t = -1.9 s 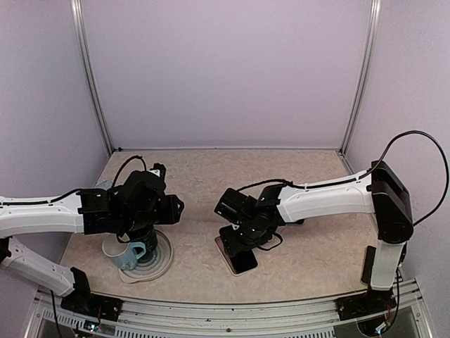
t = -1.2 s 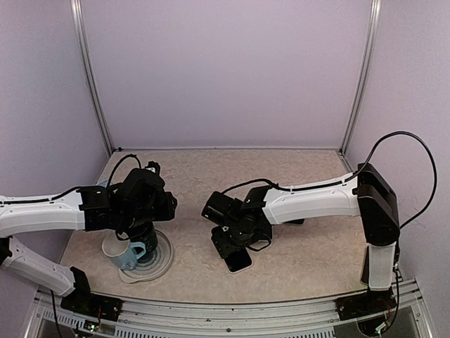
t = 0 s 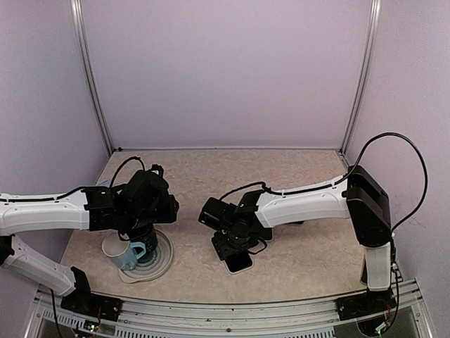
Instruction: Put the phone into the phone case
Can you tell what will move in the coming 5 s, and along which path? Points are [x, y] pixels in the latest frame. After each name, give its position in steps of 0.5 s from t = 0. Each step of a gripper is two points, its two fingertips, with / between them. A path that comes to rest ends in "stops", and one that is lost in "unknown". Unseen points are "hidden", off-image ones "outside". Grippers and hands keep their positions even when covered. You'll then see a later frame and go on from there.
black phone: [234, 252] [234, 221] [237, 235] [234, 243] [233, 251] [233, 253] [232, 254] stops
robot's left gripper: [164, 206]/[178, 205] [166, 203]/[185, 203] [175, 193]/[193, 192] [175, 195]/[194, 194] [175, 197]/[193, 196] [174, 198]/[193, 197] [174, 199]/[192, 199] [173, 199]/[192, 199] [175, 206]/[195, 207] [194, 230]/[208, 233] [202, 250]/[217, 253]
robot's right gripper: [222, 253]/[242, 245] [222, 224]/[243, 216] [225, 234]/[246, 226] [221, 243]/[242, 235] [222, 250]/[242, 242] [221, 252]/[242, 244] [217, 255]/[237, 247] [217, 258]/[236, 250] [215, 263]/[241, 250] [229, 218]/[242, 215] [222, 237]/[229, 234]

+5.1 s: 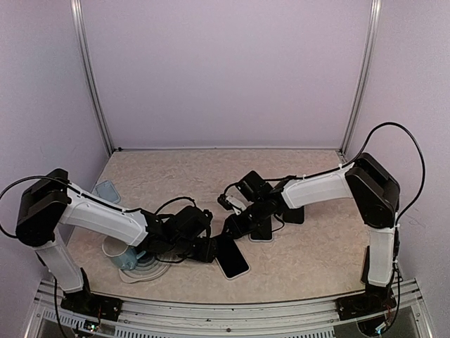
black phone: [229, 254] [230, 266] [231, 272] [231, 272] [231, 272] [231, 272] [231, 272] [232, 272] [241, 271] [243, 247] [247, 229]
pink phone case: [229, 255] [230, 267] [231, 273] [231, 273] [231, 273] [231, 273] [231, 273] [232, 272] [241, 272] [243, 248] [247, 230]
robot's left gripper: [203, 250]/[218, 253] [217, 249]/[230, 251] [205, 250]/[219, 252] [210, 260]/[222, 263] [210, 262]/[220, 265] [203, 254]/[220, 260] [181, 209]/[201, 208] [180, 211]/[201, 210] [193, 224]/[213, 223] [219, 231]/[234, 227] [236, 222]/[240, 221]
robot's right gripper: [222, 238]/[229, 236] [233, 259]/[240, 256] [231, 250]/[239, 247] [232, 257]/[237, 255] [234, 255]/[239, 253] [232, 259]/[249, 251] [218, 283]/[246, 269] [219, 285]/[243, 272] [230, 279]/[250, 267] [238, 258]/[257, 244] [238, 247]/[256, 230]

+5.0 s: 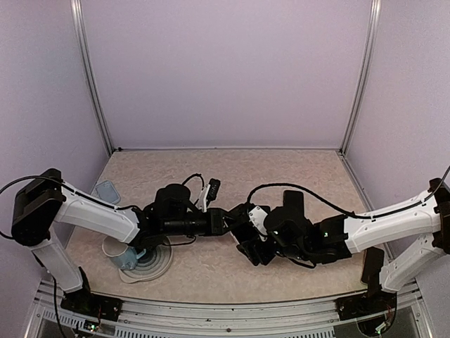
black phone: [247, 228] [243, 243] [232, 254] [234, 257] [234, 258] [233, 259] [232, 258] [230, 254] [227, 235] [228, 217] [229, 219]
pink phone case: [247, 229] [243, 244] [232, 253] [234, 256] [234, 257] [233, 258] [232, 258] [230, 254] [227, 235] [228, 217] [229, 219]
robot's left gripper: [237, 221]/[241, 221] [233, 235]/[235, 236] [231, 247]/[233, 250] [232, 249]/[234, 252] [233, 251]/[234, 255] [228, 247]/[233, 259] [231, 252]/[232, 255] [230, 251]/[232, 255] [198, 176]/[219, 190] [156, 167]/[182, 166] [144, 173]/[171, 168]
robot's right gripper: [238, 246]/[256, 230] [242, 246]/[261, 223] [247, 245]/[250, 216] [243, 252]/[241, 238] [240, 252]/[240, 251] [240, 253]/[240, 251] [243, 265]/[242, 258] [240, 262]/[240, 261] [230, 229]/[230, 228] [234, 220]/[235, 220] [238, 225]/[243, 225]

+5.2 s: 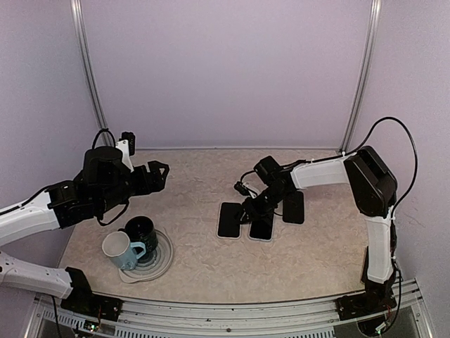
black phone: [373, 265] [373, 265] [373, 265] [373, 265] [373, 265] [358, 262] [350, 263] [345, 260] [340, 257] [335, 255] [335, 255]
robot's left gripper: [141, 172]/[167, 167] [126, 168]/[152, 161] [119, 176]/[143, 168] [131, 174]/[154, 168] [136, 173]/[160, 168] [132, 170]/[156, 165] [131, 171]/[155, 166] [128, 171]/[153, 166] [125, 170]/[151, 165] stops
robot's right gripper: [239, 222]/[244, 221] [240, 211]/[246, 209] [315, 187]/[340, 188] [369, 232]/[389, 249] [374, 243]/[388, 264] [342, 231]/[361, 249] [331, 227]/[353, 243] [351, 250]/[364, 273] [339, 248]/[354, 270] [298, 192]/[321, 205] [313, 247]/[322, 227]

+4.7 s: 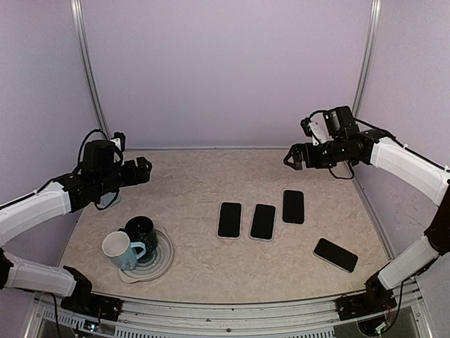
black phone: [335, 255] [335, 255] [337, 256] [334, 255] [323, 237] [321, 215] [320, 212] [319, 205] [317, 195] [317, 191] [311, 189]
light blue phone case: [108, 194] [108, 194] [108, 194] [108, 194] [108, 194] [108, 193] [109, 191] [121, 185] [203, 207] [236, 257] [236, 271]
robot's left gripper: [125, 170]/[150, 165] [123, 167]/[148, 163] [122, 167]/[147, 163] [121, 167]/[146, 162] [104, 162]/[128, 155] [103, 193]/[120, 190] [115, 193]/[119, 192] [132, 185]/[132, 185] [207, 193]/[208, 193] [235, 278]/[235, 278] [228, 265]/[241, 271]
robot's right gripper: [284, 162]/[307, 162] [324, 260]/[331, 240] [325, 261]/[333, 240] [322, 259]/[328, 244] [307, 234]/[315, 218] [308, 213]/[317, 195] [307, 214]/[316, 196] [306, 205]/[317, 187] [303, 191]/[316, 175] [304, 189]/[317, 173] [301, 185]/[315, 170]

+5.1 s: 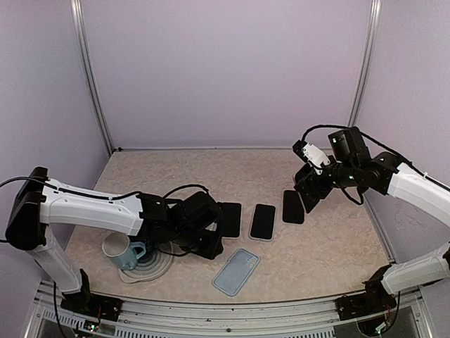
black phone: [309, 189] [305, 190] [286, 222] [266, 259] [259, 274] [259, 276] [259, 277] [259, 277] [260, 278] stops
light blue phone case: [236, 272] [240, 273] [248, 275] [254, 276] [257, 277] [258, 278] [259, 278] [259, 278] [261, 278] stops
robot's left gripper: [216, 250]/[223, 252] [218, 280]/[220, 281] [240, 285]/[242, 287] [213, 227]/[219, 228] [203, 224]/[210, 226] [203, 223]/[210, 225] [202, 222]/[210, 224] [206, 231]/[224, 238] [241, 257]/[247, 258] [251, 258]/[252, 259] [251, 262]/[252, 262]
robot's right gripper: [296, 186]/[310, 171] [292, 188]/[305, 173] [277, 188]/[294, 176] [249, 242]/[271, 236] [242, 262]/[265, 255] [242, 264]/[265, 258] [242, 267]/[265, 261] [248, 262]/[277, 254] [263, 265]/[276, 261] [266, 267]/[275, 264] [268, 262]/[276, 259]

